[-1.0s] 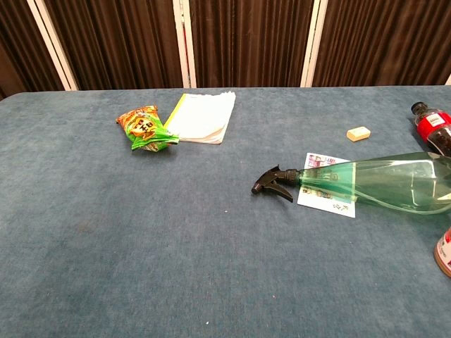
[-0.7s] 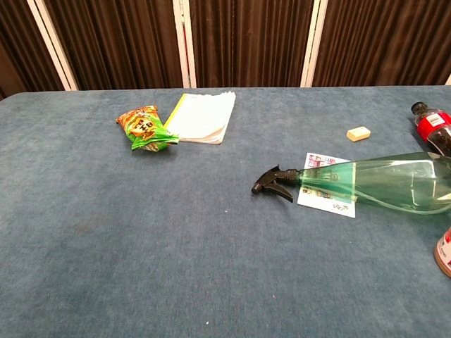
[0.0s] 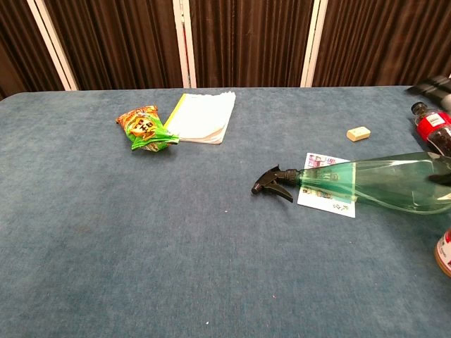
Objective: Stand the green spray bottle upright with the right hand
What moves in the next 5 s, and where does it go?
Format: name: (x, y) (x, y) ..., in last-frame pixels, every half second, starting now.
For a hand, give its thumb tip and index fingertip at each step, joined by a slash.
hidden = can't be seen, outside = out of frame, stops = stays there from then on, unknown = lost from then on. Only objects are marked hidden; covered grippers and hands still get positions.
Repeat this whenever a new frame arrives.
green spray bottle: (377, 182) (378, 176) (378, 176) (379, 175) (382, 174) (375, 146) (354, 99) (368, 70) (391, 81) (386, 107) (377, 121)
right robot hand: (428, 178)/(407, 90) (366, 192)/(347, 117) (356, 215)/(333, 143) (353, 201)/(335, 153) (357, 198)/(338, 154) (354, 172)/(336, 130) (328, 113)/(330, 65) (362, 37)/(368, 27) (407, 44)/(390, 30) (387, 94)/(383, 59) (370, 115)/(368, 79)

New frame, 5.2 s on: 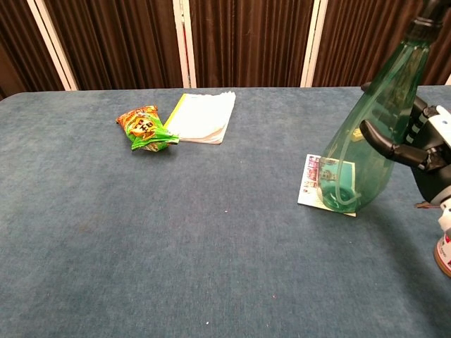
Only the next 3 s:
green spray bottle: (373, 127) (368, 134) stops
right robot hand: (363, 124)/(362, 87) (355, 139)/(357, 100) (353, 146)/(365, 98) (361, 149)/(392, 84) (406, 177)/(424, 92) outside outside

